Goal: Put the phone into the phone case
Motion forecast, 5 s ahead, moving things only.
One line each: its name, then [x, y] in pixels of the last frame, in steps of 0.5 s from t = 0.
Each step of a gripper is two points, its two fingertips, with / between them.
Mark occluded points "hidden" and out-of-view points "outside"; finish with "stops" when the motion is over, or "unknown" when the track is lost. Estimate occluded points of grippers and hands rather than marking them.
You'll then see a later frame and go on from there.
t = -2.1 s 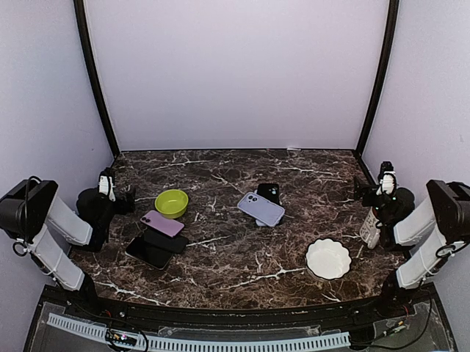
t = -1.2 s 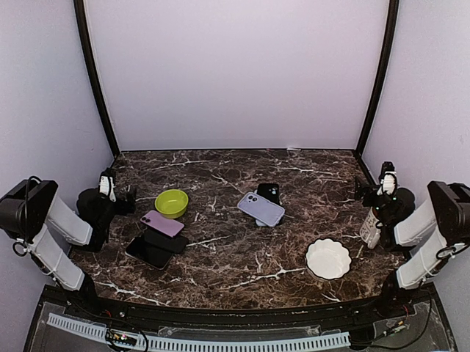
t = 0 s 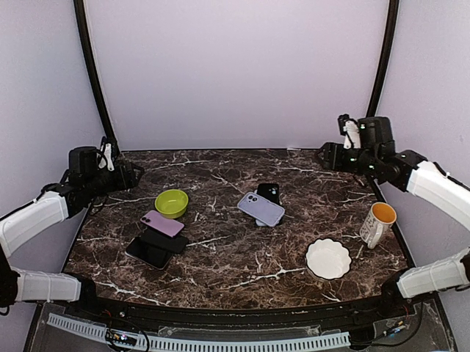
lavender phone case: [261, 209] [261, 209] [261, 209] [259, 228] [257, 251] [255, 269] stops
robot's left gripper: [125, 174]/[143, 170] [128, 178]/[145, 175] [130, 179]/[146, 176] [132, 180]/[147, 177] [132, 179]/[147, 176] [131, 177]/[146, 174] [132, 185]/[149, 181] [135, 218]/[147, 204] [139, 228]/[147, 213] [145, 223]/[151, 210] [151, 222]/[152, 217]
robot's right gripper: [315, 154]/[333, 156] [250, 190]/[265, 182] [257, 197]/[264, 192] [265, 194]/[265, 194] [267, 228]/[267, 228] [267, 256]/[268, 256] [260, 255]/[278, 257] [254, 243]/[278, 241] [252, 244]/[276, 242] [254, 238]/[277, 237] [252, 239]/[276, 237]

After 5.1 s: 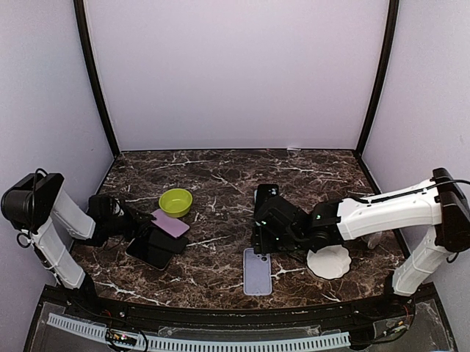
pink phone: [168, 223] [166, 221] [173, 219] [180, 217] [192, 208] [216, 186] [245, 161] [246, 154] [242, 158] [237, 159] [234, 154]
robot's left gripper: [151, 220]/[152, 218] [149, 213]/[149, 211] [146, 215]/[148, 214] [160, 202]/[161, 202] [172, 197]/[172, 198] [166, 177]/[175, 180] [197, 175]/[213, 189] [198, 162]/[221, 185] [217, 168]/[230, 187] [226, 177]/[230, 185] [223, 169]/[224, 170]
robot's right gripper: [252, 239]/[276, 237] [244, 240]/[267, 235] [188, 231]/[208, 220] [184, 222]/[199, 209] [190, 214]/[190, 214] [220, 180]/[221, 180] [250, 151]/[252, 152] [251, 146]/[253, 147] [246, 150]/[248, 151] [240, 156]/[242, 157] [240, 148]/[241, 149]

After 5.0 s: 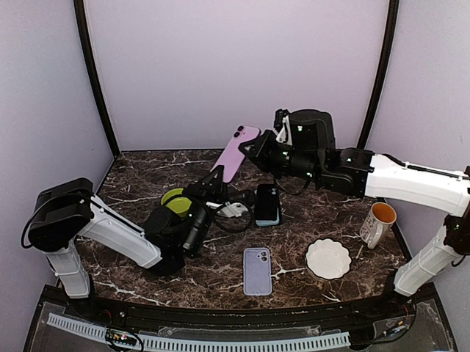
pink phone: [234, 154] [225, 144] [215, 133] [207, 125] [209, 126] [208, 127] [221, 168] [235, 210] [249, 252] [253, 260] [257, 266]
robot's left gripper: [223, 168]/[224, 170] [223, 162]/[224, 163] [203, 138]/[205, 139] [201, 146]/[203, 147] [202, 149]/[204, 150] [202, 150]/[204, 151] [193, 159]/[213, 170] [177, 183]/[200, 194] [164, 196]/[189, 206] [165, 202]/[189, 213] [166, 203]/[190, 214]
robot's right gripper: [240, 147]/[241, 149] [229, 140]/[244, 149] [220, 117]/[240, 132] [197, 112]/[217, 127] [196, 122]/[216, 136] [198, 123]/[211, 134] [200, 131]/[216, 139] [237, 180]/[263, 181] [238, 246]/[264, 243] [243, 259]/[269, 258] [245, 263]/[271, 261]

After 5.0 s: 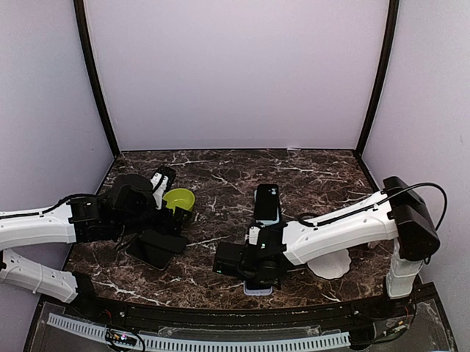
robot's left gripper: [166, 203]/[190, 214] [167, 205]/[192, 216] [168, 206]/[192, 216] [167, 205]/[192, 216] [166, 203]/[191, 214] [165, 202]/[190, 213] [165, 201]/[189, 212] [164, 200]/[189, 212] [166, 198]/[191, 210] [187, 186]/[211, 203] [192, 189]/[215, 205]
robot's right gripper: [245, 263]/[270, 261] [244, 268]/[269, 265] [247, 268]/[273, 266] [249, 267]/[274, 267] [250, 269]/[280, 268] [250, 269]/[282, 264] [248, 280]/[260, 277] [256, 286]/[258, 286] [255, 273]/[260, 272] [272, 256]/[286, 253] [273, 266]/[289, 264]

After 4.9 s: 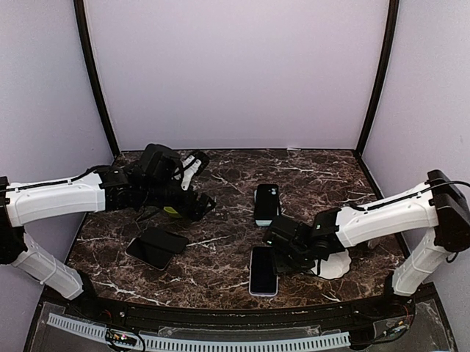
pink phone: [264, 271] [263, 271] [262, 271] [262, 271] [264, 271] [267, 272] [268, 272] [269, 272] [257, 259] [234, 228] [212, 196]
lavender phone case: [264, 271] [263, 271] [262, 271] [262, 271] [264, 272] [267, 273] [268, 273] [269, 273] [257, 260] [233, 228] [211, 197]
robot's left gripper: [191, 189]/[214, 205] [191, 190]/[214, 206] [189, 186]/[212, 202] [186, 184]/[210, 200] [177, 177]/[202, 192] [177, 177]/[202, 192] [178, 177]/[202, 192] [178, 178]/[202, 193] [178, 178]/[202, 193] [188, 182]/[204, 196] [191, 180]/[199, 186]
robot's right gripper: [273, 265]/[291, 262] [269, 269]/[276, 268] [268, 265]/[274, 262] [228, 267]/[236, 263] [237, 290]/[242, 287] [242, 292]/[264, 279] [257, 281]/[289, 271] [261, 285]/[288, 277] [255, 283]/[278, 273] [217, 237]/[243, 227] [203, 223]/[231, 211]

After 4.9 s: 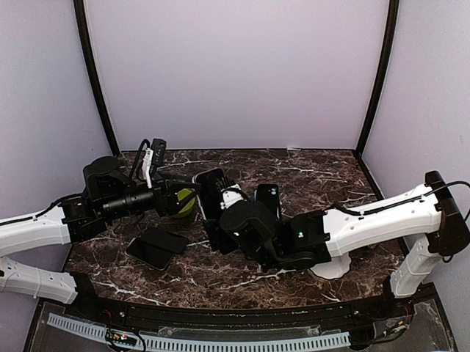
pink phone: [212, 197] [211, 196] [213, 195] [212, 231] [221, 239] [232, 240] [237, 246] [242, 252] [245, 256] stops
lavender phone case: [211, 197] [210, 197] [212, 196] [212, 231] [221, 239] [231, 240] [236, 246] [242, 252] [245, 256] stops
robot's left gripper: [190, 180]/[200, 187] [197, 182]/[200, 184] [200, 184]/[202, 185] [205, 216]/[208, 220] [201, 213]/[204, 217] [227, 226]/[229, 230] [238, 233]/[240, 238] [240, 244]/[242, 249] [237, 245]/[238, 249] [240, 244]/[241, 248] [240, 243]/[242, 252]
robot's right gripper: [205, 222]/[232, 211] [203, 222]/[230, 210] [203, 223]/[233, 208] [230, 217]/[261, 200] [212, 205]/[244, 187] [241, 193]/[273, 182] [243, 207]/[274, 194] [241, 218]/[272, 203] [242, 227]/[272, 209] stops

